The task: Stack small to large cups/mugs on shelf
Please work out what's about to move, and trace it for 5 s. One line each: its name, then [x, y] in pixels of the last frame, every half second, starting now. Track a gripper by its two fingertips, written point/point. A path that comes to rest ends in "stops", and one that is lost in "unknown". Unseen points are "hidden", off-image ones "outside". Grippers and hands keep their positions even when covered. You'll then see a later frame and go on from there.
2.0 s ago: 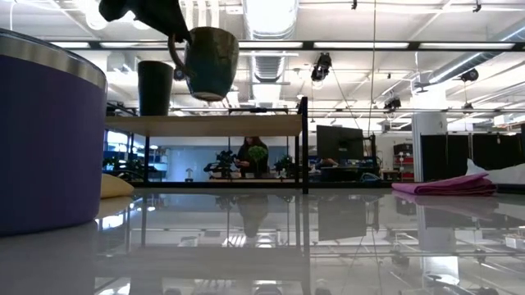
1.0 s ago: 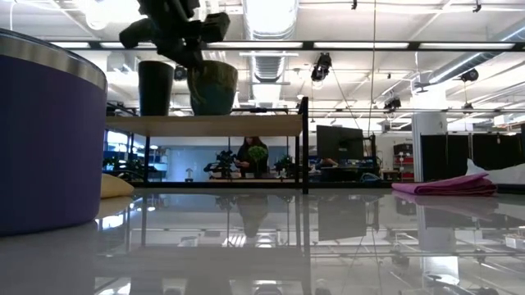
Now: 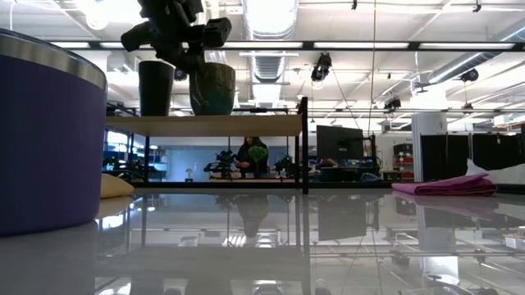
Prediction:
robot's left gripper: [194, 71]/[202, 71] [195, 71]/[203, 71] [187, 50]/[195, 48] [173, 14]/[179, 8] [165, 6]/outside [159, 8]/[165, 1] [139, 23]/[142, 15] [77, 8]/outside outside outside outside
robot's right gripper: outside outside/[315, 4] [290, 45]/[290, 45] [253, 72]/[253, 72] [234, 78]/[234, 78] [232, 83]/[232, 83] [258, 79]/[259, 81] [274, 24]/[279, 37] outside/[303, 1] outside/[310, 1] outside/[310, 2]

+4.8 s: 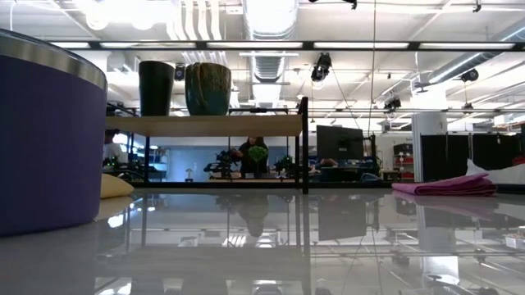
purple steel-rimmed mug: [51, 133] [51, 133] [60, 133] [60, 131] [65, 119] [111, 89] [182, 66] [247, 51] [265, 53] [265, 58] [266, 60]
robot's left gripper: outside outside outside outside outside [50, 76]/[47, 74] [144, 58]/[148, 54] [227, 41]/[233, 38] [241, 46]/[247, 44] [241, 50]/[247, 48] [241, 53]/[247, 51]
robot's right gripper: outside/[310, 1] outside/[311, 8] outside/[312, 9] outside/[312, 11] outside/[318, 14] outside/[348, 6] [376, 1]/[383, 11] [364, 5]/[370, 15] [350, 13]/[354, 21] [339, 47]/[339, 47] [330, 61]/[330, 61]

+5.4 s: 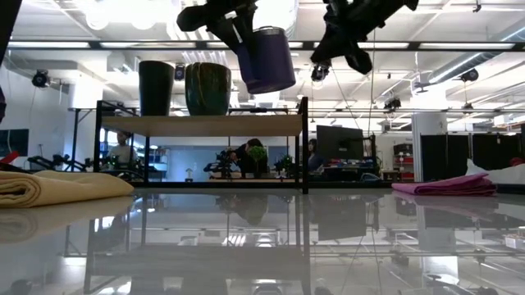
purple steel-rimmed mug: [266, 61] [264, 66] [266, 70] [269, 77] [269, 84] [270, 85] stops
robot's left gripper: [241, 53]/[247, 51] [240, 55]/[246, 53] [241, 58]/[248, 56] [244, 65]/[251, 63] [245, 70]/[252, 68] [245, 70]/[252, 69] [247, 69]/[257, 66] [254, 54]/[263, 50] [255, 10]/[263, 4] outside outside
robot's right gripper: [311, 60]/[311, 60] [301, 53]/[301, 53] [301, 52]/[301, 52] [302, 54]/[302, 54] [301, 58]/[301, 58] [302, 59]/[302, 59] [302, 58]/[302, 58] [307, 65]/[307, 65] [305, 60]/[305, 60] [296, 78]/[296, 78] [291, 69]/[291, 69]

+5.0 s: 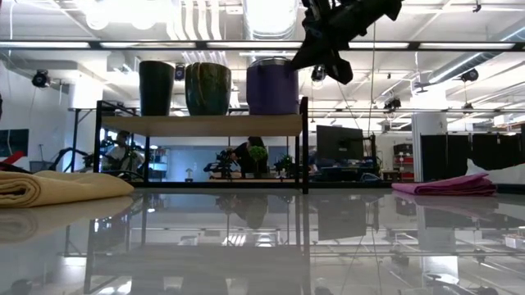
purple steel-rimmed mug: [272, 87] [266, 88] [264, 90] stops
robot's left gripper: outside outside outside outside outside outside outside outside [152, 34]/[146, 22] [145, 70]/[140, 60] [142, 71]/[137, 61]
robot's right gripper: [291, 69]/[291, 69] [281, 78]/[281, 78] [281, 79]/[281, 79] [286, 84]/[286, 84] [291, 79]/[291, 79] outside outside outside outside outside outside

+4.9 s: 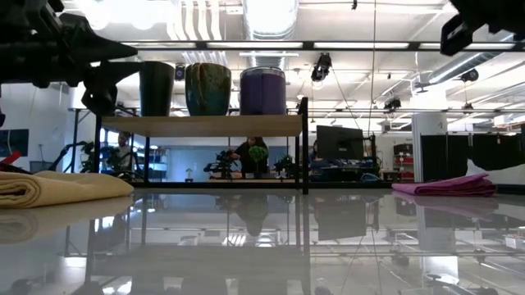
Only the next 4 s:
robot's right gripper: outside [422, 24]/[422, 24] [420, 48]/[420, 49] [413, 81]/[413, 81] stops

